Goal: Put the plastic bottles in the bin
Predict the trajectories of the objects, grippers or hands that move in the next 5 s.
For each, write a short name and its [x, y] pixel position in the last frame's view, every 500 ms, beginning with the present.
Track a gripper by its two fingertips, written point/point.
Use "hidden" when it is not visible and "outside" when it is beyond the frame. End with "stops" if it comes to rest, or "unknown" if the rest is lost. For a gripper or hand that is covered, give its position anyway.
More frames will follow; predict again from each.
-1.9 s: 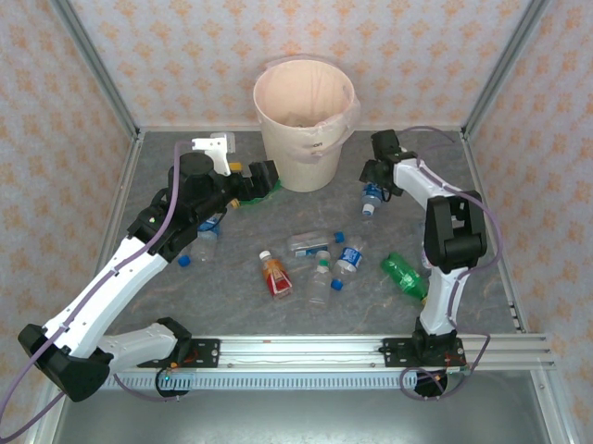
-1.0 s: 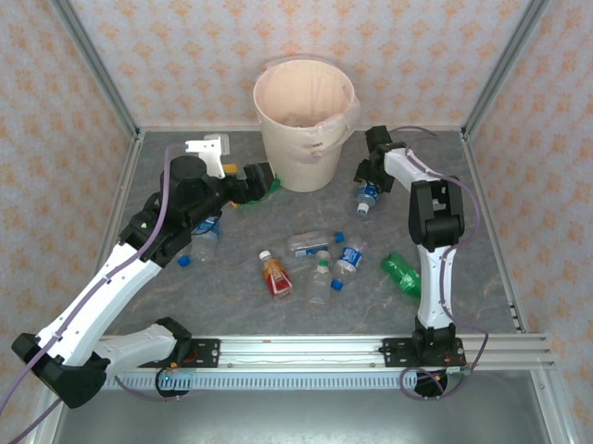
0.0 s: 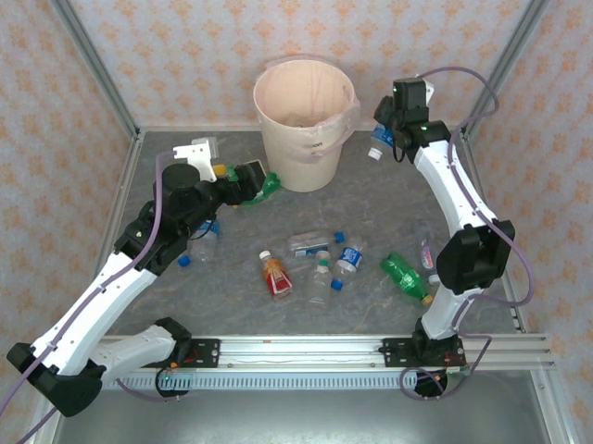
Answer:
small blue-label bottle with white cap: [384, 134] [354, 116] [325, 98] hidden hidden hidden hidden hidden hidden hidden hidden
green bottle with yellow cap: [405, 277] [405, 277] [405, 277] [405, 277] [405, 277] [405, 277] [405, 277] [405, 277] [405, 277] [400, 281] [395, 285]
robot's left gripper: [224, 166]/[257, 163] [222, 166]/[255, 162] [221, 166]/[255, 163] [221, 166]/[255, 163] [220, 166]/[253, 163] [245, 172]/[275, 172] [282, 181]/[310, 185] [289, 179]/[317, 183] [288, 177]/[316, 182] [278, 175]/[307, 181] [277, 177]/[306, 182]
robot's right gripper: [386, 108]/[403, 117] [366, 43]/[386, 52] [317, 51]/[338, 55] [303, 52]/[342, 59] [308, 53]/[346, 59] [342, 89]/[381, 98] [402, 142]/[438, 159] [416, 206]/[444, 220] [414, 229]/[437, 240] [416, 236]/[437, 245] [421, 234]/[439, 241]

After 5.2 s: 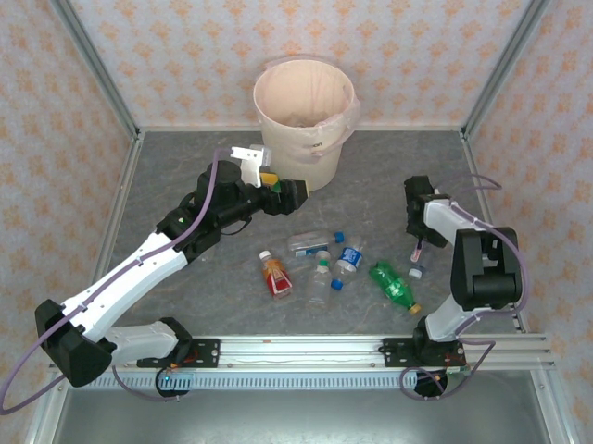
clear bottle with pink label: [423, 247] [426, 223] [417, 150] [365, 77] [333, 88] [307, 120] [285, 125] stops
robot's left gripper: [277, 177]/[306, 182] [274, 175]/[304, 180] [245, 163]/[279, 161] [207, 164]/[240, 155] [197, 169]/[230, 159] [201, 170]/[235, 160] [217, 172]/[251, 165] [245, 175]/[277, 173] [274, 185]/[304, 188] [277, 182]/[306, 184] [276, 181]/[306, 184]
robot's right gripper: [423, 232]/[441, 239] [429, 208]/[445, 217] [425, 125]/[440, 136] [371, 45]/[388, 55] [335, 47]/[350, 55] [308, 54]/[341, 66] [308, 59]/[343, 71] [340, 96]/[377, 108] [372, 170]/[409, 182] [379, 249]/[414, 259] [378, 264]/[411, 276]

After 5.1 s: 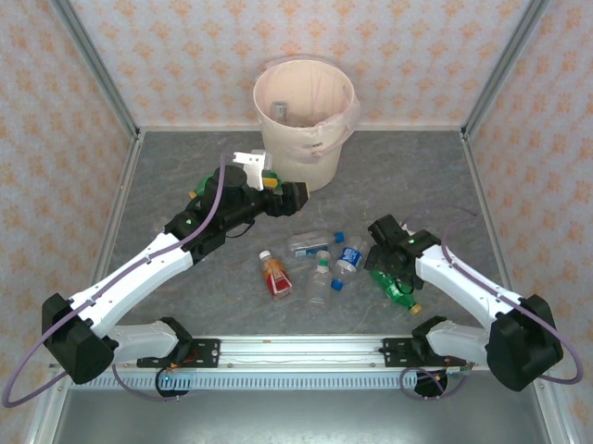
green bottle with yellow cap: [394, 287] [391, 292] [388, 296] [382, 290] [375, 258] [361, 178] [345, 88] hidden hidden hidden hidden
robot's left gripper: [276, 181]/[306, 184] [276, 181]/[305, 184] [276, 181]/[305, 184] [273, 180]/[302, 183] [262, 174]/[293, 177] [216, 163]/[250, 155] [201, 168]/[235, 157] [197, 169]/[231, 157] [197, 169]/[231, 157] [205, 176]/[240, 163] [189, 194]/[221, 178]
robot's right gripper: [377, 265]/[410, 277] [372, 274]/[405, 285] [371, 277]/[397, 285] [373, 274]/[392, 280] [373, 241]/[390, 248] [367, 150]/[385, 160] [348, 51]/[367, 63] [334, 48]/[352, 59] [317, 48]/[347, 66] [315, 48]/[348, 65] [316, 79]/[351, 90]

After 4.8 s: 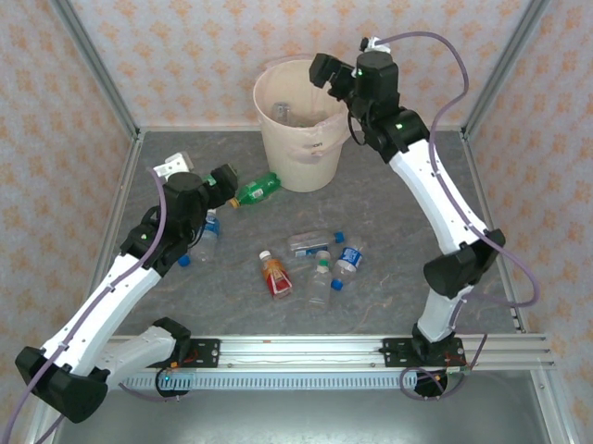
large blue-label bottle with white cap: [207, 233] [207, 233] [207, 233] [211, 233] [213, 232] [213, 214] [211, 173] [228, 113] [276, 76] [292, 93] [308, 111]
robot's left gripper: [192, 186]/[225, 170] [186, 207]/[215, 195] [190, 224]/[216, 217] [200, 239]/[223, 233] [206, 237]/[223, 231] [206, 223]/[221, 216] [207, 176]/[222, 169] [226, 116]/[240, 107] [274, 79]/[288, 70] [289, 83]/[306, 72] [275, 74]/[302, 56]
robot's right gripper: [320, 62]/[354, 76] [316, 108]/[351, 114] [337, 118]/[372, 124] [337, 124]/[371, 131] [341, 126]/[374, 135] [342, 126]/[375, 135] [349, 128]/[382, 138] [352, 128]/[386, 137] [371, 130]/[405, 141] [381, 135]/[416, 147] [372, 136]/[406, 147]

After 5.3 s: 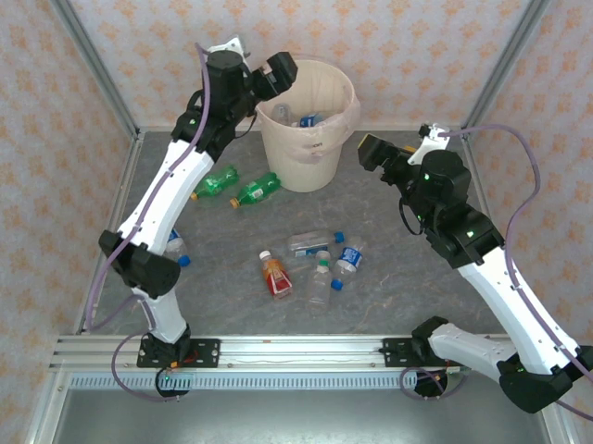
blue-label bottle with blue cap: [173, 242] [173, 242] [173, 242] [173, 242] [173, 242] hidden hidden hidden [226, 100] [270, 60] [295, 90]
robot's left gripper: [256, 77]/[286, 60] [211, 145]/[243, 130] [165, 200]/[194, 179] [156, 246]/[180, 225] [169, 265]/[188, 246] [177, 260]/[190, 248] [179, 254]/[186, 248] [187, 202]/[194, 197] [232, 130]/[241, 127] [274, 86]/[283, 84] [289, 95]/[303, 91]
robot's right gripper: [369, 137]/[403, 148] [352, 137]/[385, 145] [328, 137]/[359, 144] [326, 135]/[357, 142] [327, 133]/[358, 140] [328, 133]/[359, 140] [328, 133]/[359, 140] [325, 131]/[356, 138] [326, 131]/[357, 137] [337, 128]/[368, 135] [346, 127]/[377, 136]

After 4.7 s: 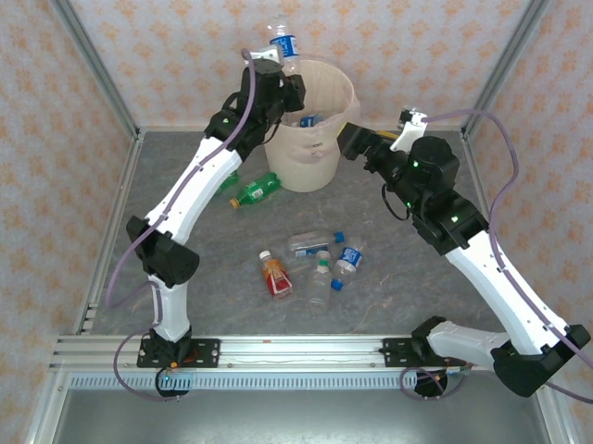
blue-label bottle with blue cap: [286, 50] [300, 117] [302, 120] [303, 122] stops
tea bottle with red label: [275, 276] [275, 276] [275, 276] [275, 276] [275, 276] [275, 276] [274, 276] [266, 201] [269, 160] [280, 142] [292, 124]
robot's left gripper: [286, 83]/[295, 81] [284, 95]/[308, 90] [236, 115]/[273, 103] [220, 195]/[245, 180] [247, 262]/[271, 249] [260, 281]/[285, 270] [265, 279]/[283, 272] [258, 224]/[276, 216] [259, 124]/[277, 115] [279, 86]/[298, 79] [276, 92]/[306, 81]
robot's right gripper: [345, 125]/[376, 133] [345, 130]/[376, 138] [341, 133]/[372, 141] [333, 134]/[364, 142] [331, 144]/[361, 150] [338, 146]/[368, 151] [345, 149]/[375, 155] [348, 147]/[378, 155] [353, 147]/[382, 158] [359, 151]/[389, 165] [358, 150]/[389, 164]

